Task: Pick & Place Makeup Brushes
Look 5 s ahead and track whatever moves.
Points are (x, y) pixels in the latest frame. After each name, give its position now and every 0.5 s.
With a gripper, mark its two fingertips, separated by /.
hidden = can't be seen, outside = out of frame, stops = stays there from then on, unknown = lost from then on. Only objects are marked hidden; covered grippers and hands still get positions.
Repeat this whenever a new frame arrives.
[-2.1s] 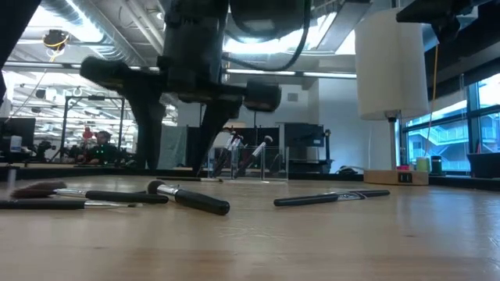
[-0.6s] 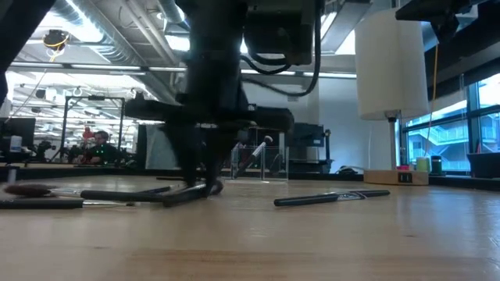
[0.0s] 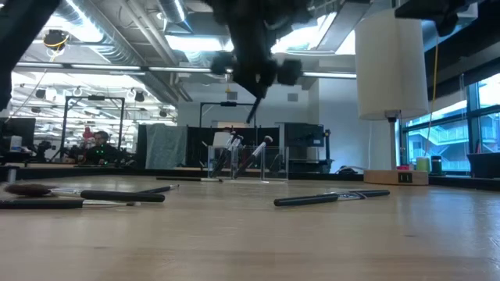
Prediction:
thick black makeup brush with round head: (257, 101) (260, 116) (254, 131) (250, 154) stops
robot's left gripper: (260, 96)/(265, 97) (261, 116)/(265, 116) (260, 125)/(264, 127) (260, 126)/(266, 128) (247, 98)/(256, 100) (216, 100)/(225, 101) (358, 139)/(370, 136) (337, 134)/(345, 133) (255, 94)/(259, 95) (237, 132)/(240, 133) (236, 129)/(239, 130)
robot's right gripper: (392, 18)/(392, 19) (394, 25)/(394, 26) (394, 27)/(395, 28) (395, 29)/(395, 30) (395, 30)/(396, 30) (395, 25)/(395, 26) (389, 12)/(389, 13) (392, 30)/(391, 31) (364, 60)/(363, 61) (375, 139)/(370, 140) (380, 192)/(365, 191)

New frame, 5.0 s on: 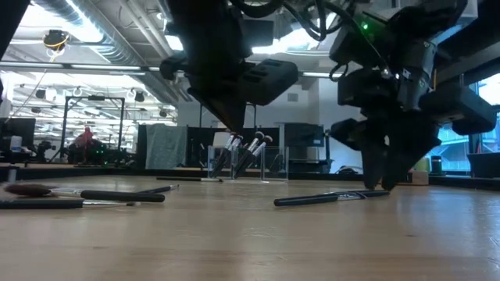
small black makeup brush: (354, 194) (332, 191) (318, 190) (322, 190) (327, 190) (323, 174) (287, 109) (282, 113) (276, 118) (273, 138) (270, 157)
robot's left gripper: (236, 129)/(239, 130) (235, 128)/(237, 129) (217, 120)/(219, 121) (190, 112)/(192, 113) (185, 109)/(186, 110) (173, 120)/(174, 121) (134, 161)/(136, 162) (137, 160)/(139, 162) (144, 160)/(146, 161) (147, 160)/(149, 161) (159, 165)/(161, 166)
robot's right gripper: (380, 192)/(365, 191) (379, 197)/(364, 195) (326, 179)/(315, 175) (319, 208)/(308, 205) (318, 204)/(315, 203) (314, 184)/(313, 185) (266, 82)/(266, 83) (276, 72)/(277, 72) (273, 104)/(274, 105) (271, 111)/(276, 114) (272, 96)/(275, 99)

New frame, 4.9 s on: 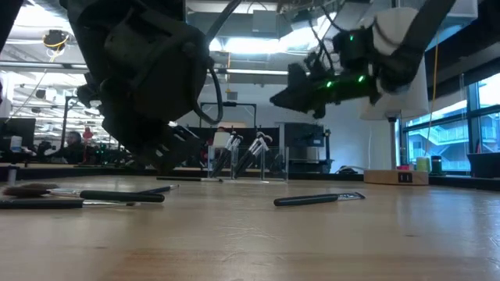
black makeup brush with angled tip: (319, 199) (319, 199) (319, 199) (319, 199) (319, 199) (319, 199) (313, 198) (306, 196) (302, 195) (271, 167) (264, 145)
robot's left gripper: (148, 161)/(149, 163) (261, 186)/(263, 187) (316, 180)/(327, 178) (330, 171)/(344, 166) (317, 187)/(332, 185) (317, 191)/(332, 190) (311, 208)/(324, 209) (302, 210)/(306, 210) (309, 198)/(312, 198) (278, 167)/(280, 169) (267, 112)/(270, 113)
robot's right gripper: (270, 100)/(274, 103) (320, 86)/(319, 89) (335, 56)/(335, 59) (348, 65)/(348, 66) (349, 67)/(350, 68) (350, 68)/(351, 69) (350, 68)/(351, 69) (351, 70)/(352, 71) (353, 72)/(354, 73) (359, 78)/(360, 79) (357, 74)/(358, 76)

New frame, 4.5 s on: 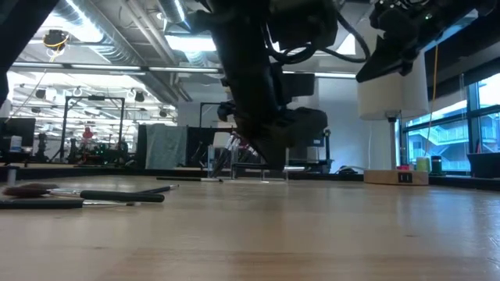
black makeup brush with angled tip: (271, 167) (264, 145) (257, 122) (252, 126) (204, 108) (186, 173) (209, 147) (232, 121) (259, 102) (285, 84) (287, 84)
robot's left gripper: (278, 167)/(280, 169) (267, 112)/(270, 113) (261, 112)/(264, 113) (257, 126)/(260, 127) (208, 110)/(211, 112) (192, 173)/(194, 175) (288, 148)/(291, 147) (236, 128)/(239, 127) (258, 105)/(260, 103) (289, 79)/(291, 77) (292, 78)/(294, 75)
robot's right gripper: (359, 78)/(360, 79) (357, 74)/(358, 76) (325, 68)/(324, 76) (312, 102)/(313, 113) (319, 90)/(317, 104) (319, 88)/(317, 101) (321, 86)/(318, 100) (319, 89)/(317, 103) (310, 56)/(307, 72) (298, 60)/(295, 76) (292, 59)/(290, 74)

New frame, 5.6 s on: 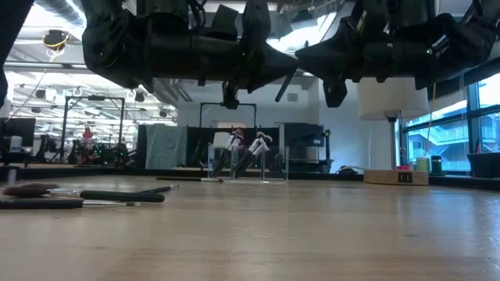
black makeup brush with angled tip: (291, 73) (294, 73) (294, 81) (292, 94) (286, 100) (277, 93) (272, 129) (273, 153) (273, 157) stops
robot's left gripper: (296, 66)/(298, 63) (297, 66)/(299, 63) (294, 74)/(300, 65) (282, 114)/(295, 105) (242, 127)/(259, 120) (224, 142)/(243, 137) (225, 143)/(243, 138) (224, 143)/(243, 138) (224, 133)/(243, 126) (224, 134)/(242, 128) (190, 166)/(209, 158)
robot's right gripper: (292, 58)/(290, 65) (287, 53)/(286, 58) (287, 57)/(286, 61) (282, 79)/(281, 82) (277, 86)/(277, 87) (272, 77)/(273, 77) (266, 118)/(267, 117) (268, 103)/(274, 105) (285, 71)/(287, 79) (287, 63)/(287, 71) (289, 62)/(287, 70)

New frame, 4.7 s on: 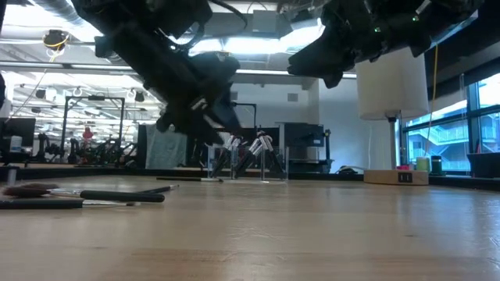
thin black makeup brush: (150, 191) (150, 191) (150, 191) (149, 191) (145, 189) (142, 187) (192, 158) (243, 128) (281, 108) (276, 128) (279, 147)
robot's left gripper: (225, 142)/(243, 134) (178, 171)/(199, 161) (182, 123)/(203, 113) (140, 161)/(166, 160) (156, 191)/(172, 192) (167, 187)/(168, 187) (267, 128)/(268, 128) (277, 92)/(278, 92) (284, 102)/(285, 102) (279, 115)/(280, 114) (279, 115)/(285, 114)
robot's right gripper: (287, 63)/(287, 71) (290, 59)/(287, 68) (303, 75)/(300, 83) (341, 105)/(333, 109) (344, 113)/(336, 115) (371, 83)/(362, 87) (380, 22)/(372, 30) (386, 26)/(383, 32) (390, 26)/(387, 32) stops

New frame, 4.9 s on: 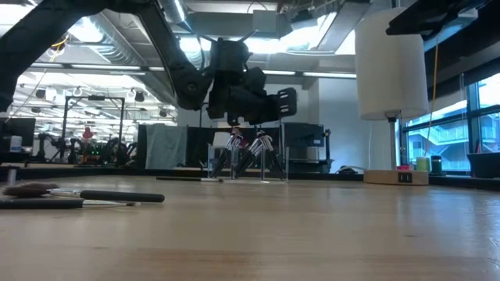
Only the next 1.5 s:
thin black makeup brush: (279, 147) (278, 150) (276, 154) (275, 157)
robot's left gripper: (279, 115)/(284, 115) (264, 101)/(275, 102) (200, 121)/(205, 123) (192, 157)/(196, 160)

